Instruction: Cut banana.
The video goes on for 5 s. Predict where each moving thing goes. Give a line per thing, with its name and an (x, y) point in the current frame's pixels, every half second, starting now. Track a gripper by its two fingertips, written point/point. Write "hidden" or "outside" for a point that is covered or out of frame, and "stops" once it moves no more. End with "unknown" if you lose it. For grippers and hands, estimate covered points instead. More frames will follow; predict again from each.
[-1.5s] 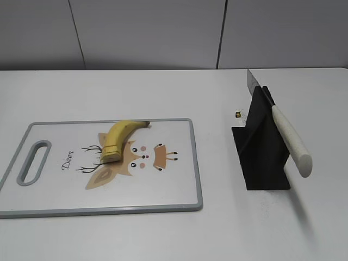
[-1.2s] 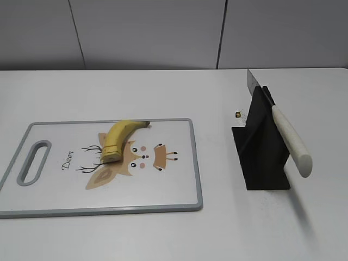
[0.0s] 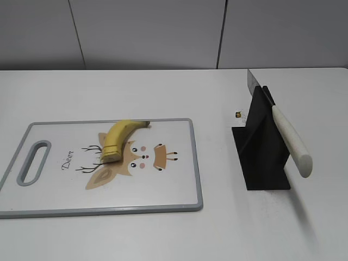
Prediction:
white-handled knife: (281, 123) (281, 123) (281, 123) (281, 123) (281, 123) (281, 123) (281, 123) (282, 121) (287, 102) (298, 66) (280, 52)
robot's right gripper: outside outside outside outside (304, 145)/(347, 134) (289, 161)/(330, 150) (282, 172)/(315, 165) (292, 174)/(304, 172) (295, 145)/(307, 144) (308, 109)/(322, 109) (312, 100)/(324, 97)

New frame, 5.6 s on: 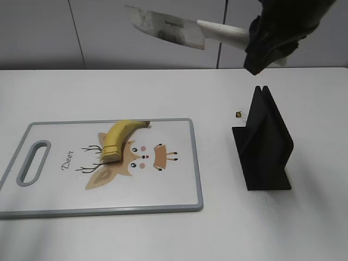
white-handled knife: (204, 35) (159, 56) (132, 93) (130, 98) (131, 109) (133, 122) (135, 126) (136, 130) (138, 140) (136, 133) (134, 125)
robot's left gripper: outside (1, 30)/(16, 65) (56, 77)/(55, 109) (63, 97)/(62, 115) (66, 118)/(66, 119) (75, 130)/(75, 130) (80, 138)/(80, 139) (82, 139)/(82, 139) (86, 151)/(86, 152) (86, 148)/(86, 148) (79, 138)/(79, 139)
robot's right gripper: (252, 70)/(258, 64) (215, 78)/(217, 72) (194, 103)/(194, 96) (191, 107)/(190, 100) (189, 114)/(189, 108) (192, 130)/(192, 124) (191, 133)/(191, 127) (190, 133)/(190, 127) (191, 155)/(191, 149) (191, 157)/(191, 151) (190, 149)/(190, 142)

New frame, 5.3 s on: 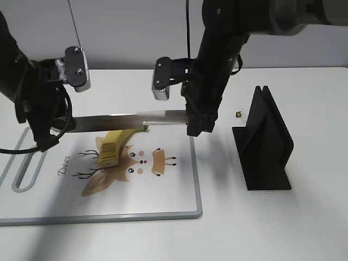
white-handled knife: (133, 121) (131, 100) (131, 92) (137, 88) (171, 46) (234, 56) (260, 70) (286, 84) (291, 110) (286, 128) (284, 132)
robot's left gripper: (76, 127)/(76, 127) (60, 95)/(60, 96) (59, 76)/(63, 92) (18, 33)/(40, 64) outside outside outside stops
robot's right gripper: (190, 136)/(190, 130) (193, 106)/(193, 98) (192, 106)/(192, 99) (198, 101)/(199, 95) (208, 80)/(214, 76) (255, 94)/(265, 93) (294, 125)/(306, 126) (301, 130)/(313, 132) (299, 148)/(311, 149) (296, 164)/(307, 165) (275, 166)/(318, 169)

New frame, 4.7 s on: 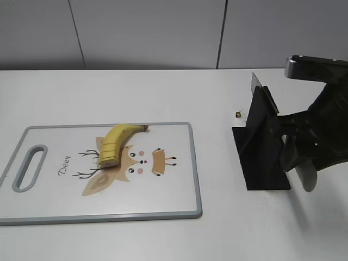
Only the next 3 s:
robot's right gripper: (287, 168)/(310, 171) (294, 165)/(336, 161) outside outside outside stops

